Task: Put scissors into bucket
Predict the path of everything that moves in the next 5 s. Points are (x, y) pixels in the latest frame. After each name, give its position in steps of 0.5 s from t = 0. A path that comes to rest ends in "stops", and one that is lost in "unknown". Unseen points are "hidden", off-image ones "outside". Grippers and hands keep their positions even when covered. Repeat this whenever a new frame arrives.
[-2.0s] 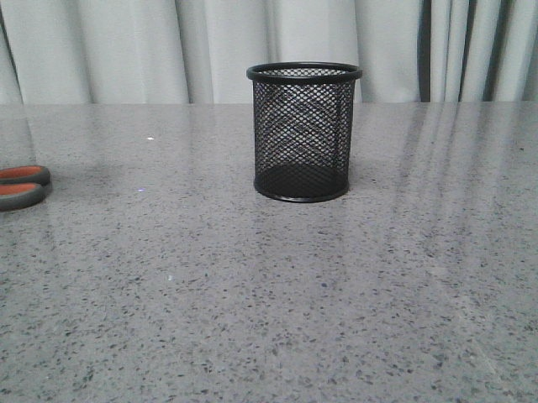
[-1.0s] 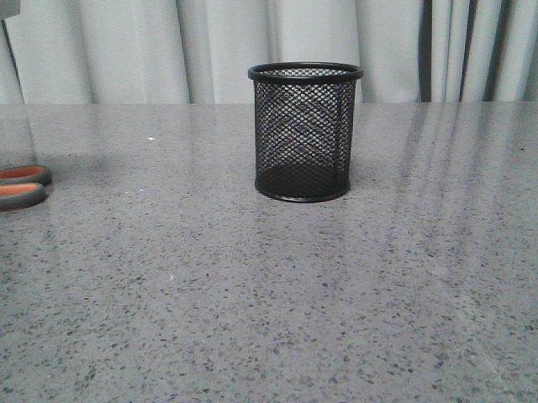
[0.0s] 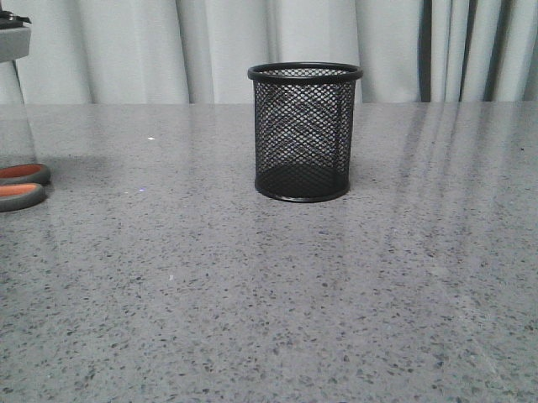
grey and orange scissors: (22, 187) (25, 183) (25, 145) (25, 8) hidden hidden hidden hidden hidden (358, 22) (349, 40)

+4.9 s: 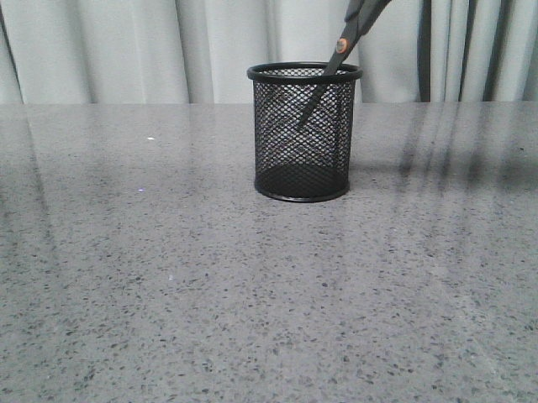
grey and orange scissors: (350, 35) (347, 56) (344, 68) stops

